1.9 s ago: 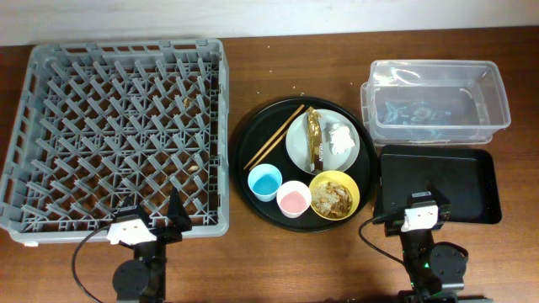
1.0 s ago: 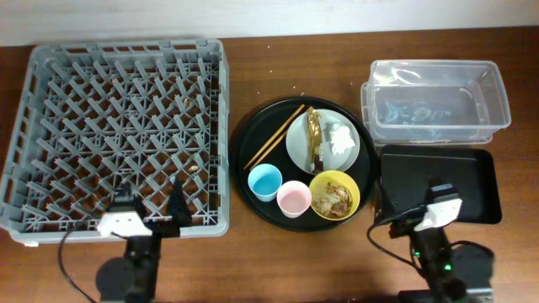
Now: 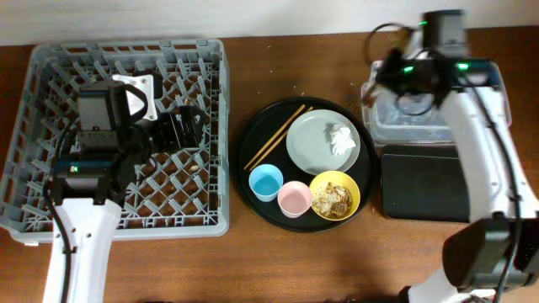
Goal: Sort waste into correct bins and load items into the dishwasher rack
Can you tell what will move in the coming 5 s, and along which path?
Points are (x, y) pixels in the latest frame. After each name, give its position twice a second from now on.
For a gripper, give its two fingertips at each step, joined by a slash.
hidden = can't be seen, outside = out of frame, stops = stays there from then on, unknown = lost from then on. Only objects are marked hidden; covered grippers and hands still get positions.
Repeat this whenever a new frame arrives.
gold snack wrapper: (370, 95) (425, 124) (425, 124) (425, 126) (425, 126) (425, 126) hidden hidden (425, 126) hidden hidden
crumpled white napkin: (341, 139) (341, 139) hidden (435, 111) (435, 111) (435, 111) (435, 111) (435, 111) (435, 111) hidden hidden
pink cup: (294, 199) (294, 199) (294, 199) (294, 199) (295, 201) (290, 177) (266, 153) (151, 179) (94, 208) (102, 212) hidden
blue cup: (265, 182) (265, 182) (265, 182) (265, 182) (265, 182) (266, 182) (266, 183) (266, 183) (266, 183) (264, 160) (258, 129)
robot's left gripper: (161, 120)/(203, 115) (161, 120)/(203, 115) (161, 120)/(203, 115) (161, 120)/(203, 115) (163, 123)/(204, 118) (168, 132)/(208, 125) (244, 140)/(243, 148) (127, 168)/(147, 152) (88, 224)/(115, 190) (154, 146)/(182, 128) (252, 127)/(250, 135)
robot's right gripper: (371, 80)/(371, 80) (317, 120)/(340, 120) (352, 95)/(353, 95) (336, 151)/(358, 152) (312, 198)/(323, 195) (310, 200)/(310, 200) (260, 132)/(260, 132) (306, 145)/(331, 140) (298, 158)/(326, 152) (286, 173)/(288, 172) (270, 120)/(271, 120)

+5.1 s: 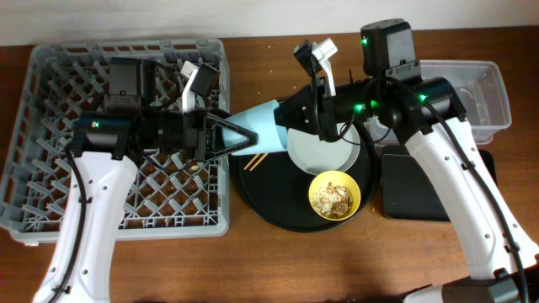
blue cup: (256, 129) (145, 164) (148, 219) (149, 213) (150, 207) (150, 198) stops
yellow bowl: (334, 195) (334, 195) (334, 195) (334, 195) (334, 195) (334, 195) (334, 195) (334, 195) (335, 196) (371, 180) (418, 149)
food scraps: (332, 199) (332, 199) (332, 199) (332, 199) (332, 199) (332, 199) (332, 199) (332, 199) (332, 201) (371, 191) (428, 176)
robot's left gripper: (259, 131)/(256, 138) (133, 176)/(158, 160) (138, 228)/(163, 209) (115, 194)/(154, 166) (153, 230)/(153, 230) (136, 192)/(141, 188) (141, 209)/(141, 209) (112, 139)/(150, 124) (156, 134)/(195, 136) stops
robot's right gripper: (270, 118)/(270, 117) (294, 141)/(314, 136) (297, 145)/(321, 140) (301, 149)/(326, 143) (304, 152)/(329, 147) (304, 153)/(330, 148) (304, 153)/(330, 148) (301, 143)/(328, 141) (294, 200)/(315, 202) (340, 160)/(340, 160) (430, 147)/(430, 147)

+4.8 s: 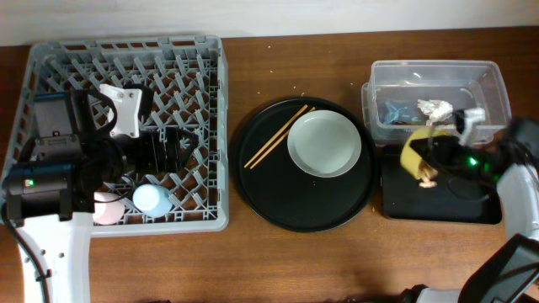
yellow bowl: (423, 152) (412, 144) (403, 138) hidden (291, 186) (291, 186) (291, 186) (291, 186) (231, 152) (150, 127) (140, 131)
food scraps: (427, 173) (430, 181) (432, 186) (433, 183) hidden (433, 183) stops
robot's left gripper: (156, 137)/(197, 139) (156, 138)/(197, 139) (156, 138)/(197, 139) (156, 138)/(197, 139) (156, 138)/(197, 139) (156, 138)/(197, 139) (157, 138)/(197, 139) (240, 135)/(278, 146) (269, 177)/(269, 177) (106, 116)/(106, 116) (122, 133)/(133, 132)
robot's right gripper: (409, 144)/(409, 144) (429, 146)/(429, 146) (356, 140)/(356, 140) (271, 210)/(292, 192) (308, 168)/(356, 133) (384, 167)/(435, 163) (391, 180)/(436, 183) stops

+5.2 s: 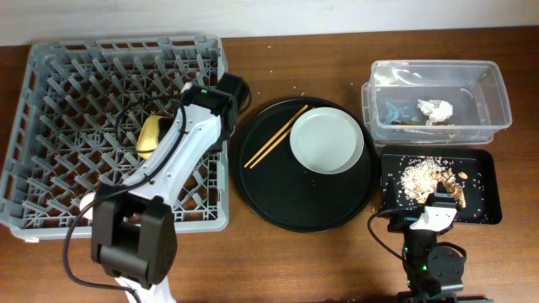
wooden chopstick: (275, 136) (275, 136) (251, 131) (226, 126) (211, 123) stops
wooden chopstick: (282, 138) (282, 138) (280, 139) (278, 141) (276, 141) (276, 141) hidden hidden (205, 127) stops
pale grey plate: (327, 141) (327, 141) (324, 137) (322, 133) (320, 131) (325, 135) (331, 143) (331, 152) (238, 137) (90, 111) (108, 130)
robot's left gripper: (152, 142)/(188, 143) (266, 130)/(278, 136) (265, 148)/(265, 148) (208, 128)/(208, 128) (238, 121)/(244, 121) (271, 162)/(272, 162) (211, 124)/(213, 124) (298, 132)/(316, 135) (198, 94)/(198, 94) (69, 106)/(69, 106) (74, 160)/(136, 143)

